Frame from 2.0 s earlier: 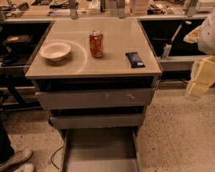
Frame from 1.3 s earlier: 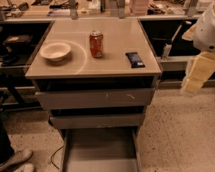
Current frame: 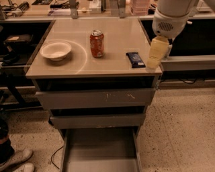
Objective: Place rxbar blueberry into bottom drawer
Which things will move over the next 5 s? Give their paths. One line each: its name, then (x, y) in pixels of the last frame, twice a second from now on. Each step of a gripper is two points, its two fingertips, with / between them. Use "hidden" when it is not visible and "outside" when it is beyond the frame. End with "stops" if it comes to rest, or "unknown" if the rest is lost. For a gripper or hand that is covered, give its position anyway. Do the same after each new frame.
robot gripper with yellow fingers: (151, 70)/(163, 33) (139, 63)/(155, 33) (137, 62)/(153, 33) (129, 60)/(149, 36) (125, 61)/(146, 40) (123, 64)/(144, 46) (123, 70)/(144, 52) (122, 70)/(144, 53) (123, 70)/(144, 53) stops

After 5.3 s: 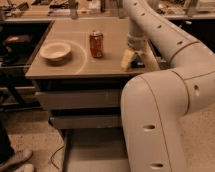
dark blue rxbar blueberry: (135, 60) (134, 62) (133, 62) (134, 61) (140, 67) (146, 75) (146, 78) (149, 87) (151, 97) (151, 108) (145, 122)
robot gripper with yellow fingers: (124, 70)/(144, 53) (128, 66)/(139, 57) (129, 64)/(136, 59) (131, 63)/(138, 58) (137, 70)/(144, 64) (143, 78)/(149, 73) (143, 81)/(150, 75) (145, 90)/(152, 85) (147, 100)/(154, 94) (146, 110)/(154, 105) (141, 123)/(148, 118)

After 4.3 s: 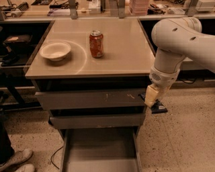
dark blue rxbar blueberry: (153, 103) (147, 117) (141, 131) (141, 132) (138, 143) (135, 154) (133, 156) (130, 160) (123, 165) (120, 167) (115, 165)
robot gripper with yellow fingers: (148, 106)/(156, 100) (142, 119)/(150, 114) (137, 132)/(144, 128) (136, 133)/(143, 128) (134, 144)/(140, 140) (131, 154)/(137, 151) (130, 156)/(136, 154) (126, 159)/(132, 159) (120, 163)/(125, 165) (118, 165)/(123, 167) (112, 163)/(117, 166)

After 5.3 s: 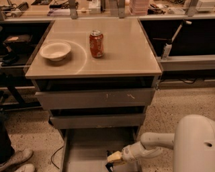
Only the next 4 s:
dark blue rxbar blueberry: (110, 162) (107, 162) (105, 160) (102, 156) (101, 154) (102, 152) (101, 152) (102, 152) (103, 154)
robot gripper with yellow fingers: (107, 160)/(112, 163) (105, 160)/(109, 163) (102, 158)/(107, 161) (100, 155)/(104, 157) (99, 152)/(103, 155) (100, 150)/(104, 154) (99, 150)/(104, 154) (100, 150)/(105, 155) (101, 151)/(106, 157)

